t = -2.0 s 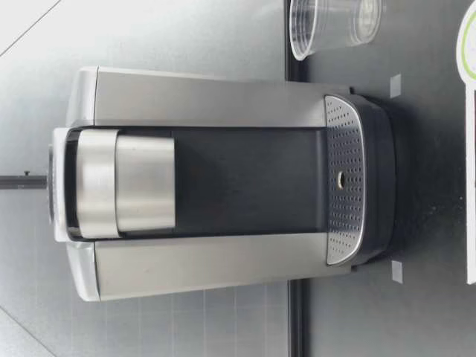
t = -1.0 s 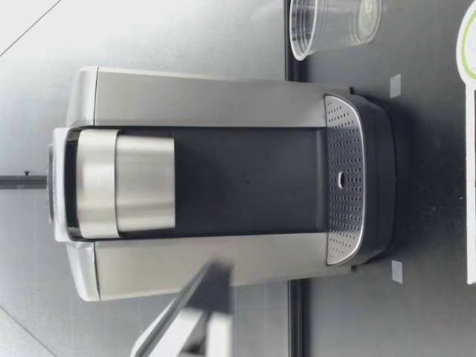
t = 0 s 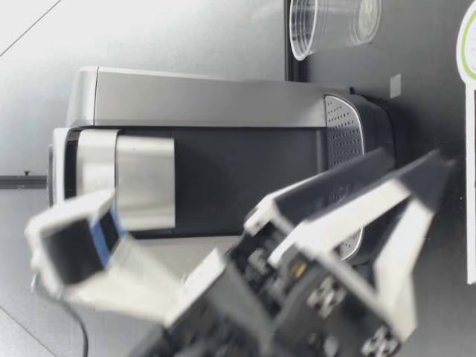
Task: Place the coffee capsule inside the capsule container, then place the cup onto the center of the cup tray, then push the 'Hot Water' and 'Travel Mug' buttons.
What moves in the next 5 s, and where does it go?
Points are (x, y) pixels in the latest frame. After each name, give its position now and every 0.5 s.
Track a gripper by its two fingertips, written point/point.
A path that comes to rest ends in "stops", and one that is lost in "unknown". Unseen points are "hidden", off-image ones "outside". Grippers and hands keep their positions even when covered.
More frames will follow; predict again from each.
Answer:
white coffee capsule: (470, 46) (470, 46) (470, 46) (470, 46) (470, 46) (470, 46) (470, 46) (451, 89) (350, 160) (342, 162) (335, 165)
robot's left gripper: (367, 167)/(430, 177) (406, 123)/outside (425, 106)/outside (438, 84)/outside (449, 76)/outside (444, 56)/outside (450, 47)/outside (393, 97)/(441, 87) (295, 167)/(317, 172) (276, 174)/(294, 180) (276, 174)/(294, 180)
robot's right gripper: outside outside outside outside outside outside outside (297, 1)/(297, 4) (106, 91)/(108, 91) (101, 123)/(103, 122) (64, 138)/(67, 137)

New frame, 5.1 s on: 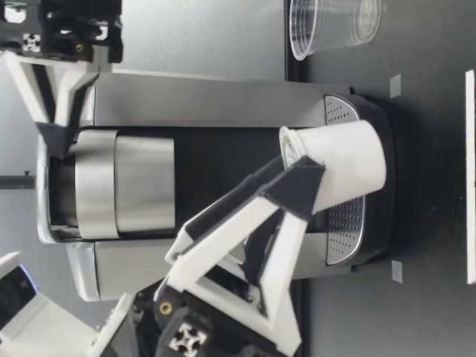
white coffee capsule: (334, 165) (334, 161) (335, 159) (330, 157) (239, 158) (70, 176) (26, 188) (37, 189) (57, 188) (76, 186) (80, 186)
silver coffee machine lid: (80, 184) (58, 185) (43, 185) (31, 185) (27, 186) stops
robot's left gripper: (276, 174)/(294, 180) (277, 170)/(295, 176) (276, 168)/(295, 174) (275, 168)/(294, 174) (186, 148)/(194, 156) outside/(21, 194) outside outside/(28, 195) (13, 183)/(57, 192) outside/(68, 183) outside/(57, 199)
robot's right gripper: (53, 140)/(56, 139) outside outside (1, 132)/(3, 130) outside outside outside outside outside outside outside

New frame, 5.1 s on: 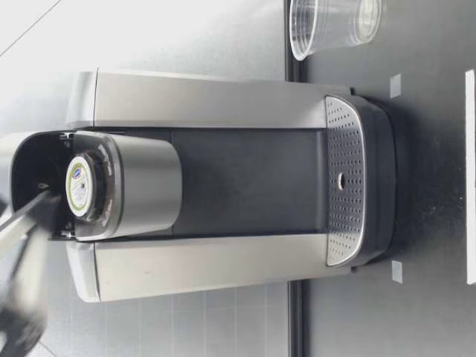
silver coffee machine lid: (27, 186) (27, 186) (27, 186) (33, 186) (51, 186) (68, 185) (78, 185) (83, 185) stops
robot's left gripper: outside/(35, 212) outside outside outside outside outside outside outside (69, 352)/outside (97, 349)/outside (104, 351)/outside
robot's right gripper: outside outside (17, 132)/(19, 130) (3, 142)/(5, 141) outside (16, 138)/(18, 137) (46, 106)/(48, 105) outside outside outside outside

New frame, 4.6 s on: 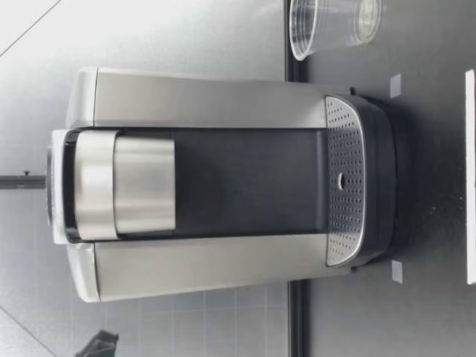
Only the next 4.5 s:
clear plastic cup: (334, 18) (334, 18) (319, 36) (293, 67) (286, 130) (293, 163) (288, 173) (291, 172) (297, 170) (302, 167)
robot's left gripper: (98, 350)/outside (106, 353)/outside (103, 355)/outside (103, 356)/outside outside outside outside outside outside outside
robot's right gripper: outside outside outside outside (260, 79)/(261, 78) (269, 109)/(270, 108) (266, 121)/(268, 119) (251, 136)/(280, 107) (244, 105)/(276, 72) (192, 80)/(213, 76)

